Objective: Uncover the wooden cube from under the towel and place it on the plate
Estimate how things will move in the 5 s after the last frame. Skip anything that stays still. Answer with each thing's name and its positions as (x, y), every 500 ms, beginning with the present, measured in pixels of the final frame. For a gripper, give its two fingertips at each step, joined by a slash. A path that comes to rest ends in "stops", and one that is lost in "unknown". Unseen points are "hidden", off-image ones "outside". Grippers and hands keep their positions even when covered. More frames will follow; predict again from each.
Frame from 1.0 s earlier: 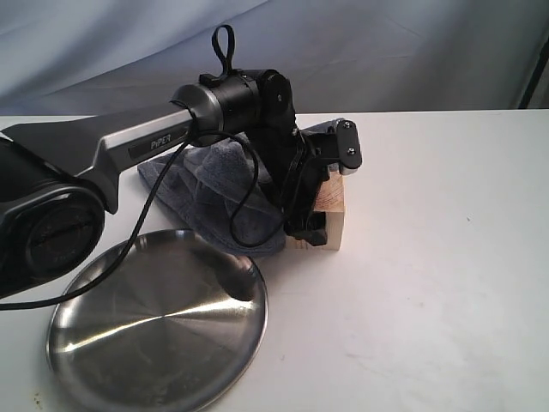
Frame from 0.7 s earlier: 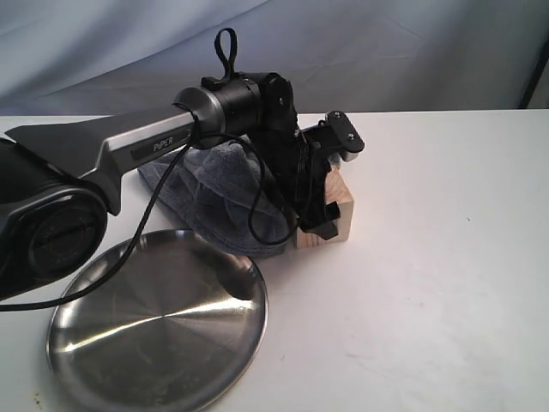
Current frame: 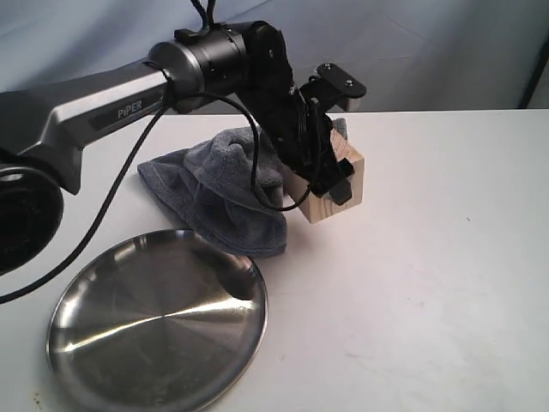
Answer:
wooden cube: (324, 179) (270, 107) (237, 96) (198, 145) (159, 193) (130, 244) (136, 301) (158, 293) (155, 300) stops
robot's left gripper: (316, 167)/(348, 202) (253, 100)/(307, 123) (218, 86)/(280, 106) (130, 94)/(199, 109) (91, 158)/(162, 171) (110, 241)/(175, 248) (115, 296)/(175, 312) (140, 287)/(197, 309) (141, 292)/(196, 316) (141, 292)/(196, 316) (137, 289)/(202, 316)

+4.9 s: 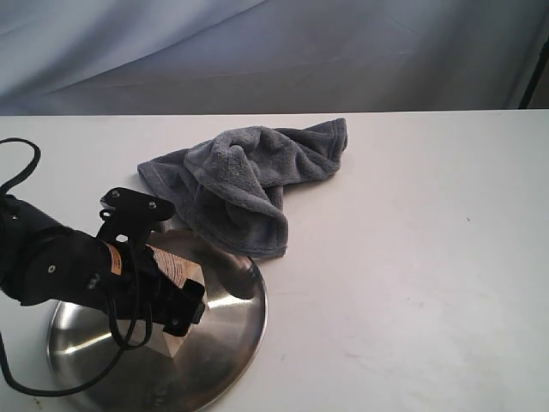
robot's left gripper: (137, 290)/(201, 317) (138, 242)/(206, 267) (159, 163)/(224, 185) (202, 114)/(203, 115) (86, 78)/(86, 78) outside outside outside outside stops

